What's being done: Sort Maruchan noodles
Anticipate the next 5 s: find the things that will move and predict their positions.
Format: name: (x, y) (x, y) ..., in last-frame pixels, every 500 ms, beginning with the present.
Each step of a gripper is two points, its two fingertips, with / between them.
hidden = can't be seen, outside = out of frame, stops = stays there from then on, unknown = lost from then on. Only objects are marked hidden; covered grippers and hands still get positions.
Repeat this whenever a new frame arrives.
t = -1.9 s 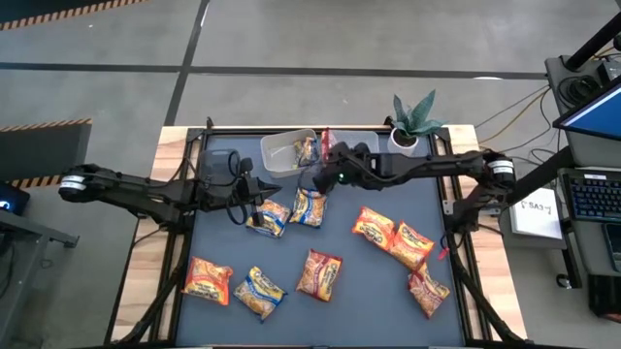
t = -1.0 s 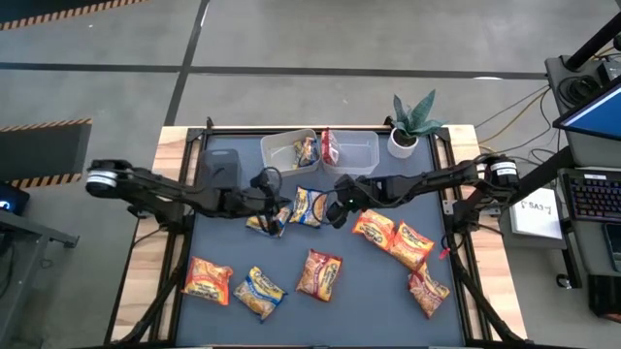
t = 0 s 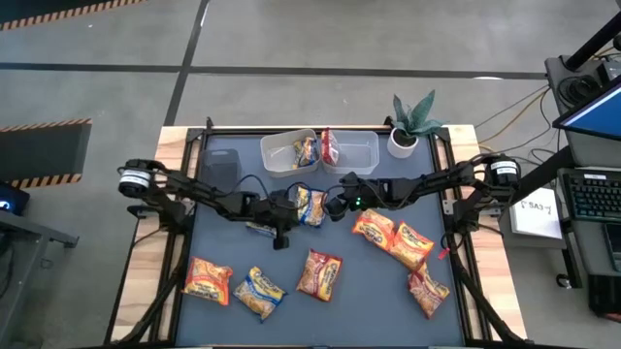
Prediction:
blue noodle packet: (310, 207) (310, 207) (309, 207) (308, 206) (307, 205) (307, 205) (307, 205) (306, 206) (304, 205) (299, 192) (296, 159)
robot's left gripper: (299, 224)/(299, 224) (299, 221)/(299, 221) (296, 222)/(296, 222) (300, 221)/(300, 221) (298, 212)/(298, 212) (296, 213)/(296, 213) (300, 213)/(300, 213) (301, 213)/(301, 213) (297, 205)/(297, 205) (280, 192)/(280, 192) (266, 170)/(266, 170)
robot's right gripper: (324, 205)/(335, 197) (322, 206)/(334, 199) (316, 205)/(327, 199) (315, 205)/(326, 199) (313, 206)/(324, 201) (307, 205)/(317, 201) (308, 205)/(316, 202) (310, 205)/(313, 203) (309, 204)/(311, 201) (305, 191)/(307, 187) (300, 160)/(305, 157)

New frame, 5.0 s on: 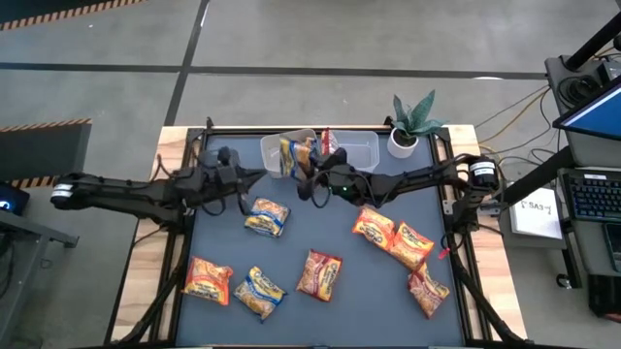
blue noodle packet: (296, 159) (289, 143) (283, 139) (281, 141) (277, 147) (275, 151) stops
robot's left gripper: (266, 170)/(266, 170) (255, 162)/(255, 162) (249, 160)/(249, 160) (249, 160)/(249, 160) (249, 160)/(249, 160) (249, 160)/(249, 160) (249, 160)/(249, 160) (249, 160)/(249, 160) (249, 159)/(249, 159) (248, 159)/(248, 159) (254, 162)/(254, 162)
robot's right gripper: (300, 160)/(305, 157) (291, 148)/(296, 145) (284, 143)/(289, 141) (279, 147)/(284, 144) (274, 150)/(282, 146) (270, 153)/(279, 148) (277, 142)/(281, 140) (287, 136)/(287, 136) (288, 141)/(288, 141) (289, 147)/(289, 147) (288, 153)/(288, 153)

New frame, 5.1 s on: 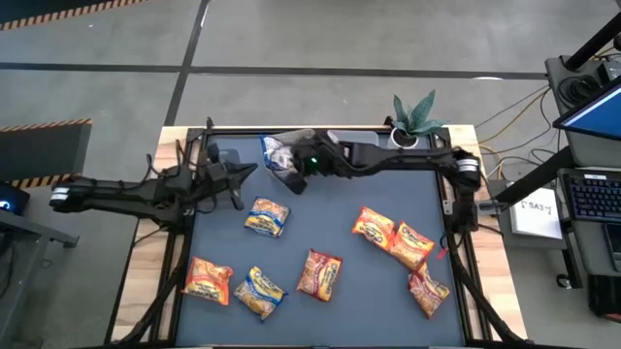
robot's left gripper: (258, 164)/(258, 164) (279, 166)/(279, 166) (284, 159)/(284, 159) (292, 157)/(292, 157) (287, 157)/(287, 157) (285, 153)/(285, 153) (299, 185)/(299, 185) (298, 220)/(298, 220) (301, 216)/(301, 216) stops
robot's right gripper: (292, 159)/(292, 159) (319, 183)/(319, 183) (337, 179)/(337, 179) (339, 179)/(339, 179) (339, 179)/(339, 179) (339, 179)/(339, 179) (339, 177)/(339, 177) (339, 185)/(339, 185) (353, 207)/(353, 207) (370, 220)/(370, 220) (366, 231)/(373, 222)

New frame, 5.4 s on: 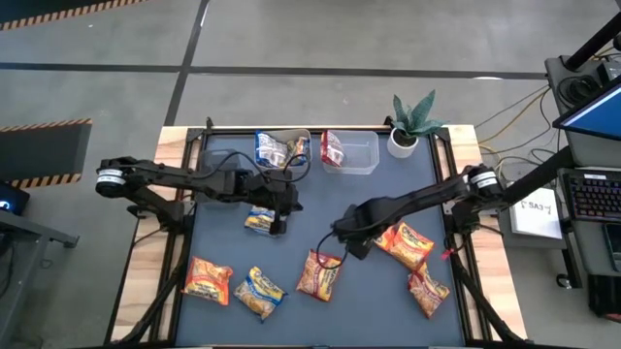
orange noodle packet: (376, 228) (376, 228) (376, 228) (376, 227) (373, 225) (360, 225) (342, 227) stops
robot's left gripper: (302, 208)/(302, 208) (302, 207)/(302, 207) (303, 207)/(303, 207) (306, 206)/(306, 206) (306, 236)/(306, 236) (313, 222)/(313, 222) (315, 218)/(315, 218) (317, 231)/(317, 231) (320, 225)/(325, 230) (323, 227)/(332, 231) (325, 228)/(335, 232)
robot's right gripper: (364, 240)/(374, 226) (361, 239)/(370, 225) (362, 232)/(368, 222) (364, 226)/(364, 226) (353, 218)/(353, 218) (381, 225)/(381, 225) (343, 222)/(343, 222) (351, 213)/(351, 213) (352, 229)/(352, 229) stops

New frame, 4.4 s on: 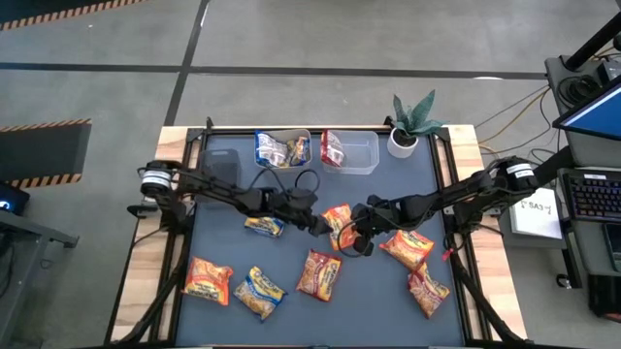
orange noodle packet: (341, 227) (341, 227) (341, 227) (341, 226) (341, 225) (340, 222) (304, 200) (251, 179) (222, 170) (217, 170) (223, 174)
robot's left gripper: (324, 225)/(332, 230) (323, 228)/(332, 232) (331, 233)/(341, 237) (333, 230)/(341, 234) (335, 230)/(339, 232) (337, 226)/(340, 230) (304, 205)/(307, 211) (237, 170)/(243, 176) (212, 166)/(218, 171) (211, 171)/(217, 176) (218, 176)/(224, 180)
robot's right gripper: (355, 231)/(355, 231) (356, 232)/(356, 232) (355, 232)/(355, 232) (353, 231)/(353, 231) (351, 228)/(351, 228) (354, 203)/(354, 203) (356, 186)/(356, 186) (356, 167)/(356, 167) (354, 170)/(354, 170) stops

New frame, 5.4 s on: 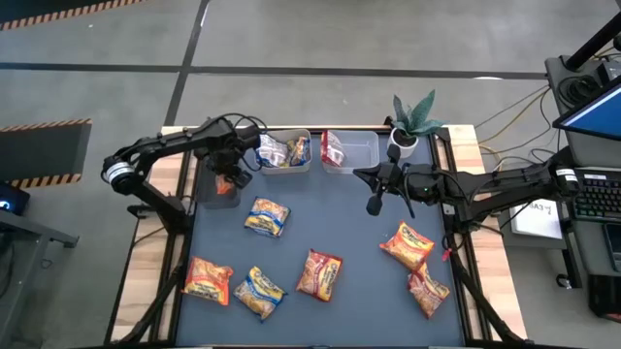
robot's left gripper: (221, 176)/(227, 181) (222, 175)/(228, 179) (225, 170)/(235, 177) (260, 159)/(269, 168) (272, 228)/(271, 245) (251, 220)/(252, 234) (245, 216)/(246, 226) (245, 213)/(246, 223) (245, 211)/(246, 221) (247, 213)/(248, 222) (249, 216)/(250, 225)
robot's right gripper: (353, 171)/(353, 171) (353, 171)/(353, 171) (353, 171)/(353, 171) (353, 171)/(353, 171) (352, 175)/(352, 175) (347, 173)/(347, 173) (330, 176)/(330, 176) (313, 181)/(313, 181) (306, 197)/(306, 197) (313, 204)/(313, 204) (322, 225)/(322, 225)

